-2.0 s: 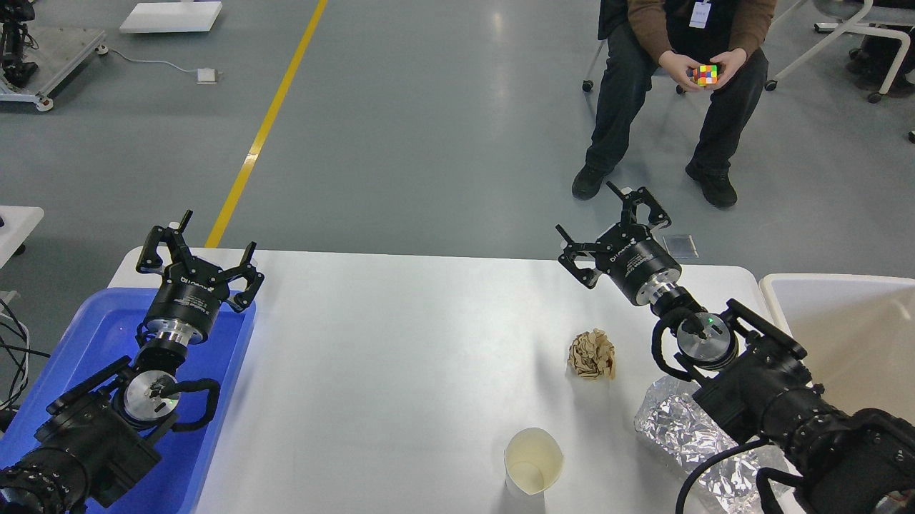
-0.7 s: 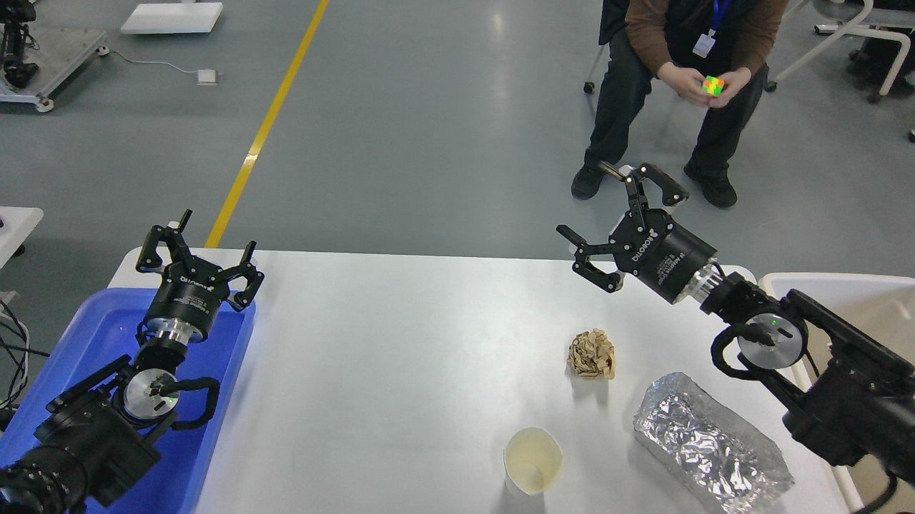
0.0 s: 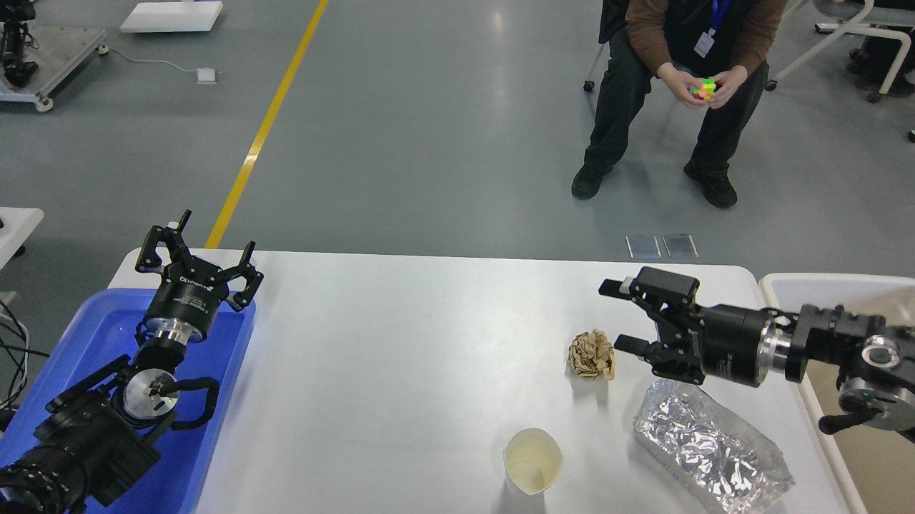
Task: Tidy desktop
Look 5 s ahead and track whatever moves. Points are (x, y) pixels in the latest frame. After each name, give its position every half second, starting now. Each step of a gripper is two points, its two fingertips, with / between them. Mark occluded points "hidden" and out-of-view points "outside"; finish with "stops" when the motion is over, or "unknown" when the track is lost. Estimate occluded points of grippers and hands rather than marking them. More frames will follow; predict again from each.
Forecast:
robot's right gripper: (606, 287)/(620, 335) (619, 359)/(645, 400) (612, 389)/(641, 427) (589, 405)/(618, 443) (570, 411)/(598, 447) (556, 420)/(583, 455) (552, 425)/(580, 458) (550, 432)/(578, 463) (543, 431)/(570, 461) (533, 429)/(561, 458) (528, 438)/(548, 455)

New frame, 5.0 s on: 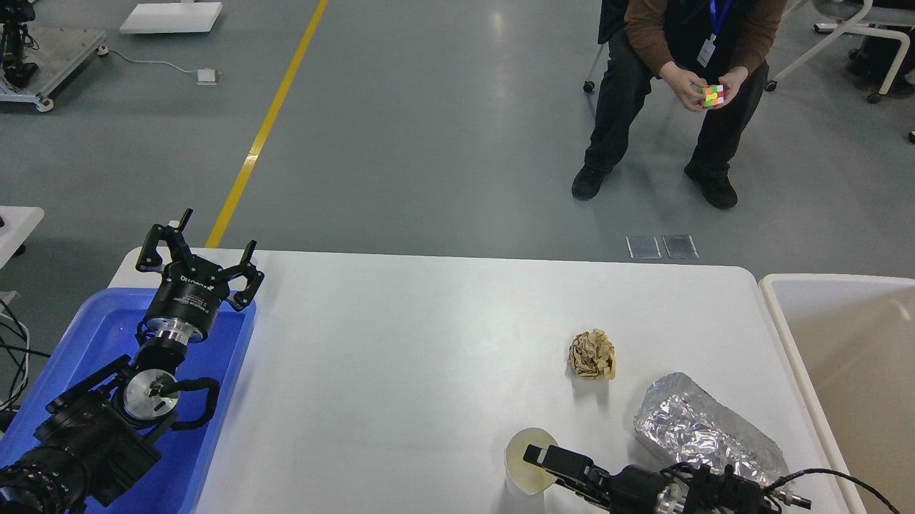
white paper cup: (532, 464) (516, 463) (557, 427) (636, 345) (723, 268) (852, 262) hidden hidden hidden hidden hidden
robot's right gripper: (528, 439)/(547, 455) (535, 449)/(535, 449) (570, 417)/(570, 417) (656, 334)/(656, 334) (729, 251)/(729, 251) (889, 255)/(889, 255) outside outside outside outside outside/(875, 312)

